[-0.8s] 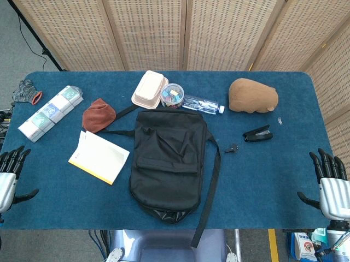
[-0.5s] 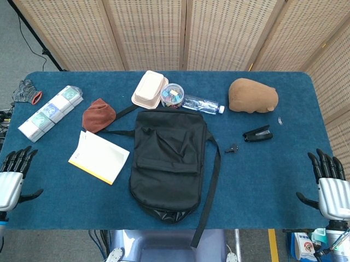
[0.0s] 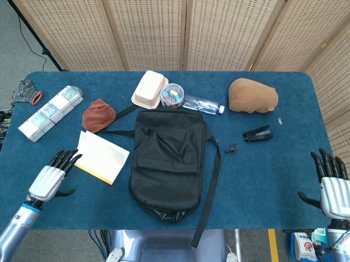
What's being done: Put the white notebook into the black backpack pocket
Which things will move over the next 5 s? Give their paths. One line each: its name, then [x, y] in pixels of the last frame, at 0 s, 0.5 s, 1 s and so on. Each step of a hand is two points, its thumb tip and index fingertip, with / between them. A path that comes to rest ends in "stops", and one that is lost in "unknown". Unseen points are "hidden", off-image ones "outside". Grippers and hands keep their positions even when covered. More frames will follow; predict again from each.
white notebook with yellow spine: [100, 157] [100, 157] [100, 156] [100, 155] [100, 155] [98, 150] [98, 134] [93, 118] [83, 109] [75, 107] [72, 108]
left robot hand: [75, 191]/[82, 155] [92, 186]/[101, 156] [105, 182]/[116, 157] [103, 179]/[116, 155] [101, 174]/[112, 149] [97, 166]/[103, 155] [92, 147]/[95, 140] [81, 129]/[84, 122] [68, 121]/[70, 114] [61, 120]/[63, 113] [58, 121]/[59, 113]
right robot hand: [299, 193]/[312, 152] [299, 193]/[312, 152] [300, 193]/[313, 152] [301, 192]/[316, 152] [300, 192]/[315, 152] [290, 199]/[299, 158] [264, 205]/[262, 163] [230, 214]/[216, 174] [200, 221]/[179, 187] [186, 215]/[165, 185] [181, 205]/[166, 184]

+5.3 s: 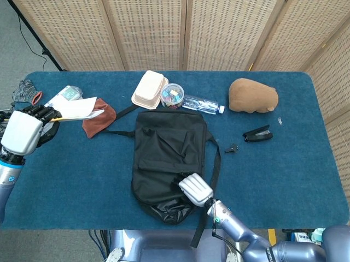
white notebook with yellow spine: [72, 110] [78, 124] [91, 157] [109, 192] [141, 208] [165, 206] [175, 199] [179, 189] [173, 179] stops
black backpack: [170, 165] [173, 170] [174, 170] stops
left robot hand: [58, 122]/[59, 115] [61, 138]/[66, 131] [69, 173]/[77, 162] [91, 202]/[98, 197] [124, 215]/[132, 215] [154, 214]/[160, 216] [168, 207]/[173, 209] [173, 195]/[178, 196] [171, 184]/[177, 184] [159, 192]/[168, 190] [108, 191]/[122, 180]
right robot hand: [180, 196]/[173, 185] [190, 190]/[185, 180] [200, 179]/[197, 166] [201, 169]/[199, 158] [201, 168]/[199, 158] [202, 171]/[200, 160] [203, 176]/[200, 165] [202, 182]/[200, 170] [203, 180]/[200, 168] [201, 179]/[194, 151] [201, 180]/[192, 151]

